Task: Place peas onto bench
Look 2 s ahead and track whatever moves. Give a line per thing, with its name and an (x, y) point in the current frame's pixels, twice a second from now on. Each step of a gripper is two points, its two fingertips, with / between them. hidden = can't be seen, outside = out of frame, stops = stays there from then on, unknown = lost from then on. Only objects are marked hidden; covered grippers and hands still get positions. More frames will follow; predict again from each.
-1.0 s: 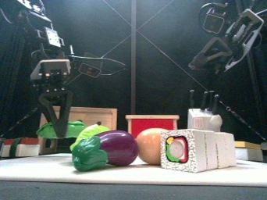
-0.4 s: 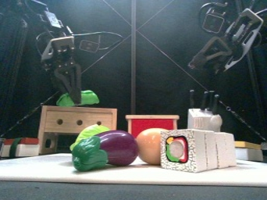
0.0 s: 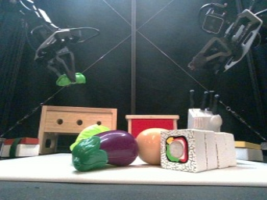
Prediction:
green toy pea pod: (71, 79) (67, 91) (63, 101) (64, 103) (65, 103)
left gripper: (73, 82)/(64, 80) (71, 91)/(61, 93) (68, 101)/(58, 101) (69, 102)/(56, 104) (71, 92)/(62, 98)
right gripper: (189, 66)/(192, 70) (188, 68)/(191, 71) (188, 70)/(191, 74) stops

